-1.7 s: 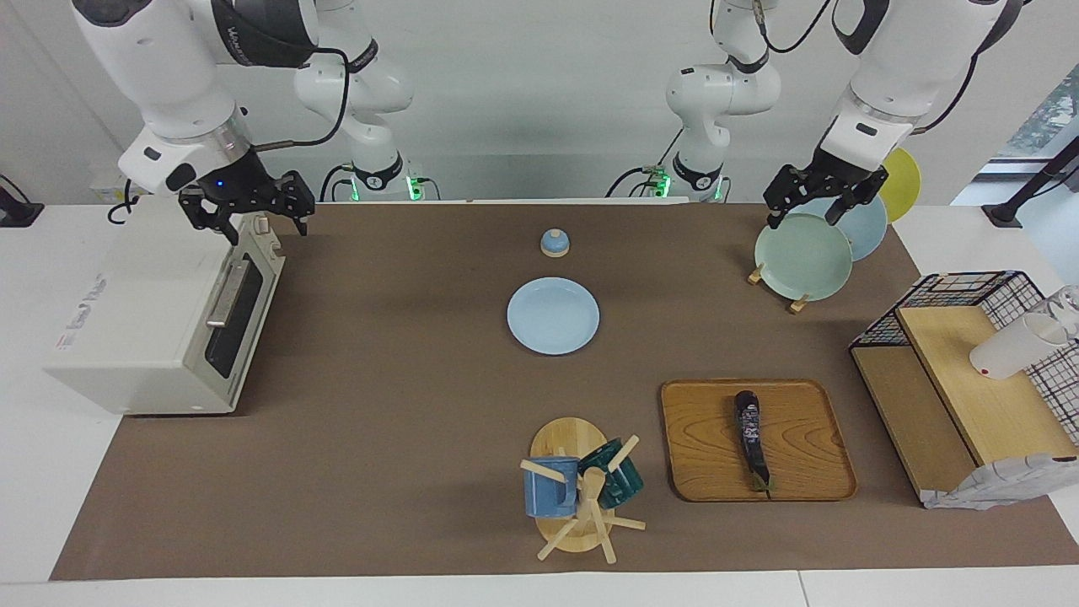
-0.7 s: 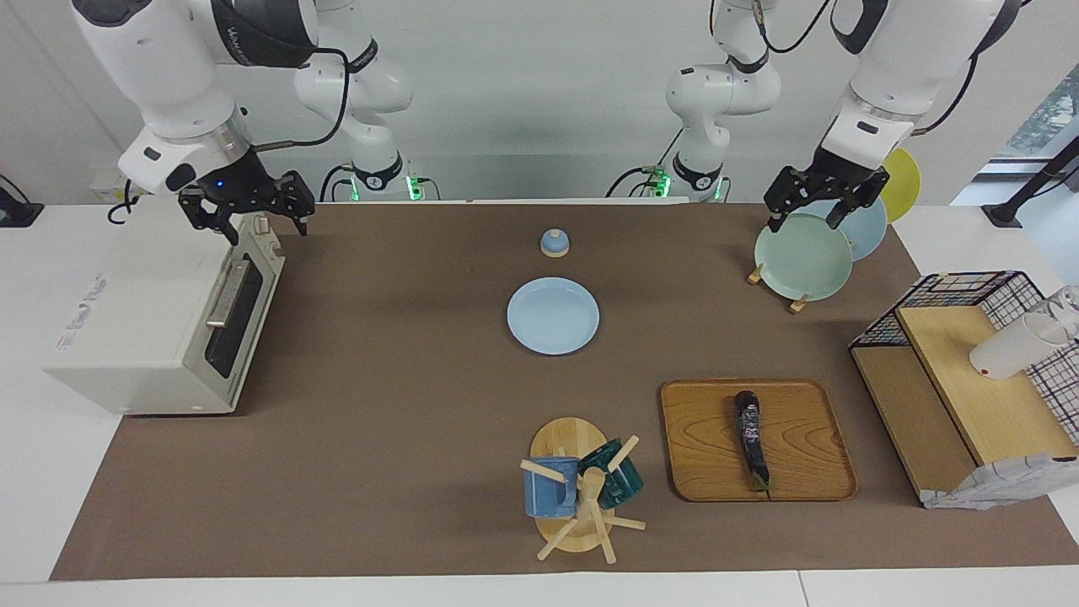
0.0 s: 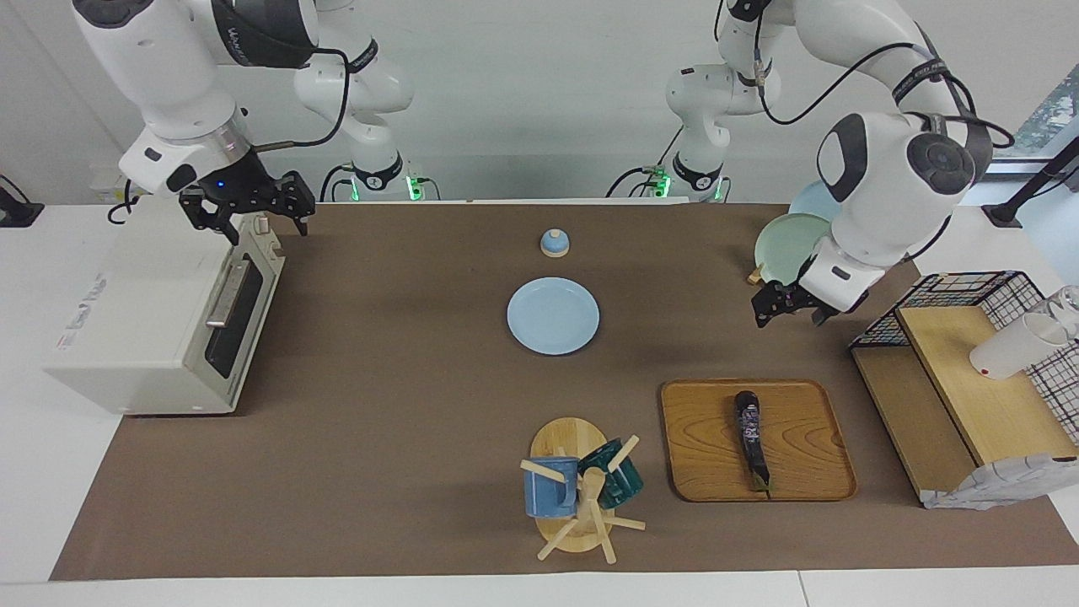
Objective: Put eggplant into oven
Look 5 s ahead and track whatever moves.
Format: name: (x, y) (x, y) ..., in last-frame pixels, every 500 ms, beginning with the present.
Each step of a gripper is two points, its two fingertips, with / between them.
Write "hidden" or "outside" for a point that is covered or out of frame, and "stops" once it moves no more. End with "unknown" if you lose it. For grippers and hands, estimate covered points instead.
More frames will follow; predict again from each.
dark purple eggplant: (752, 440) (752, 440) (752, 440) (752, 440) (751, 440) (755, 408) (688, 340) (603, 305) (565, 308) (558, 316) (556, 320)
oven door with glass window: (239, 319) (239, 319) (239, 319) (239, 319) (239, 319) (239, 319) (239, 319) (243, 319) (259, 322) (279, 332) (291, 339)
robot's left gripper: (762, 336)/(814, 334) (744, 382)/(793, 383) (727, 412)/(775, 417) (726, 413)/(770, 419) (734, 416)/(757, 419) (742, 390)/(766, 393) (677, 314)/(700, 316) (583, 277)/(605, 280) (549, 289)/(569, 292) (544, 303)/(564, 305) (559, 302)/(604, 305)
robot's right gripper: (238, 241)/(302, 233) (263, 246)/(289, 243) (260, 263)/(261, 263) (245, 274)/(246, 274) (236, 289)/(237, 289) (230, 290)/(231, 290) (231, 292)/(232, 292) (249, 295)/(250, 295) (289, 307)/(290, 307) (327, 333)/(328, 333) (342, 349)/(343, 349)

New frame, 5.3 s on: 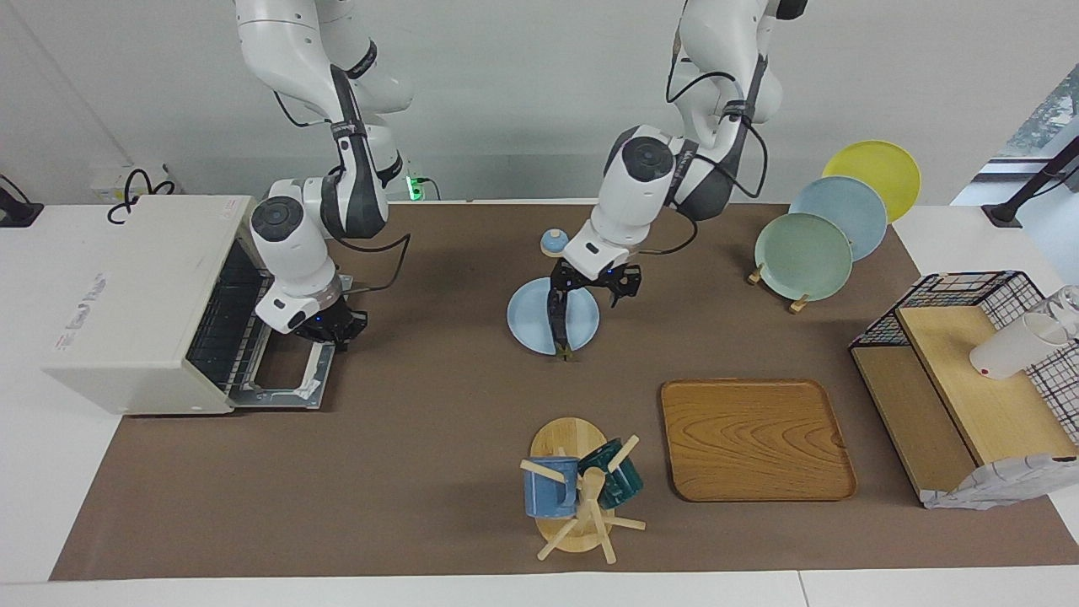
dark purple eggplant: (558, 320) (558, 320) (558, 320) (558, 320) (558, 320) (557, 320) (554, 320) (527, 321) (470, 314) (368, 314) (274, 324)
light blue plate: (553, 315) (553, 315) (553, 315) (553, 315) (553, 315) (553, 315) (550, 318) (525, 319) (473, 310) (370, 307) (286, 319)
robot's left gripper: (604, 308)/(652, 308) (682, 320)/(730, 318) (763, 300)/(813, 297) (784, 260)/(835, 256) (771, 229)/(823, 227) (774, 222)/(827, 221) stops
robot's right gripper: (344, 352)/(345, 352) (412, 334)/(419, 333) (555, 290)/(564, 289) (608, 303)/(620, 301) (599, 314)/(614, 311) (590, 319)/(604, 316) (593, 315)/(594, 315) (580, 315)/(581, 314) (517, 297)/(518, 297) (401, 305)/(402, 305) (310, 315)/(311, 315)

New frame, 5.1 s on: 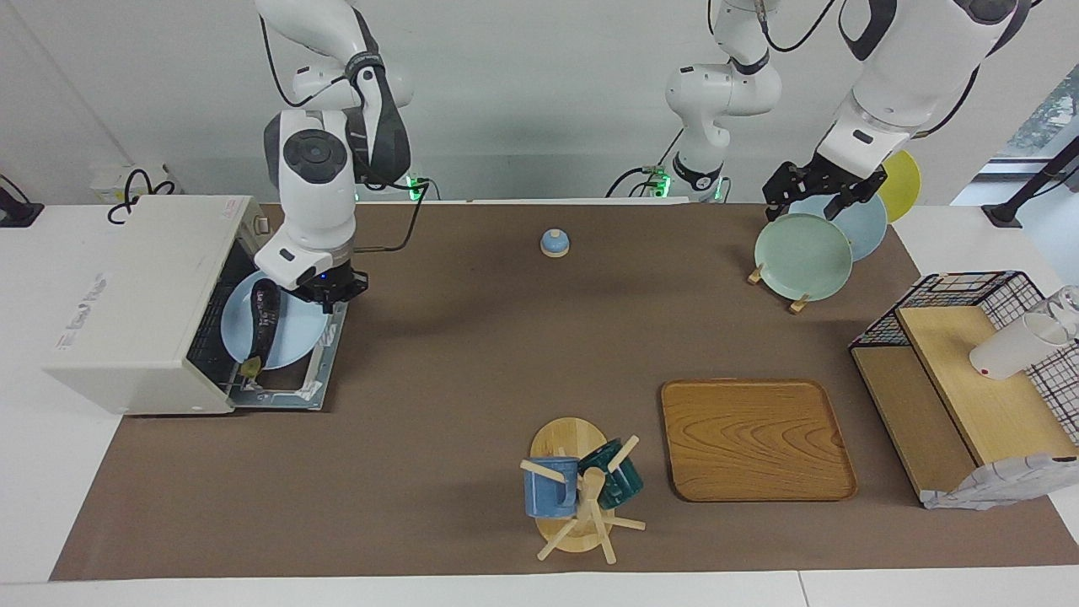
dark purple eggplant: (261, 325) (225, 330) (218, 325) (240, 319) (264, 323) (272, 326) stops
light blue plate: (275, 320) (236, 327) (229, 319) (240, 316) stops
robot's right gripper: (301, 317)/(302, 317) (286, 313)/(287, 313) (276, 307)/(278, 307) (284, 301)/(292, 300) (333, 299)/(333, 299) (353, 343)/(353, 343) (355, 343)/(356, 343) (354, 350)/(354, 350) (349, 351)/(349, 351) stops

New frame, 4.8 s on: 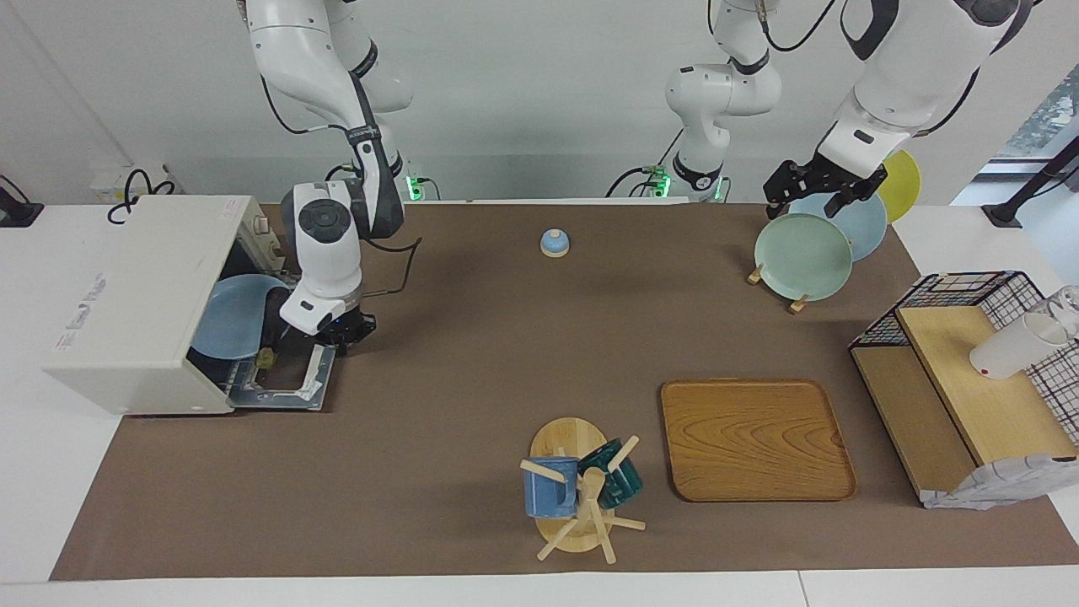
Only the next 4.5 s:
dark purple eggplant: (273, 327) (271, 326) (243, 328) hidden hidden hidden hidden hidden hidden hidden
light blue plate: (241, 317) (240, 316) (217, 316) hidden hidden hidden hidden hidden hidden hidden
oven door with glass window: (293, 342) (291, 340) (266, 327) (245, 319) stops
robot's right gripper: (342, 354)/(342, 354) (334, 350)/(335, 350) (288, 332)/(289, 332) (240, 310)/(240, 310) (254, 268)/(254, 268) (277, 251)/(289, 249) (264, 249)/(322, 238) (269, 243)/(331, 235) (269, 243)/(331, 235) (258, 241)/(320, 234)

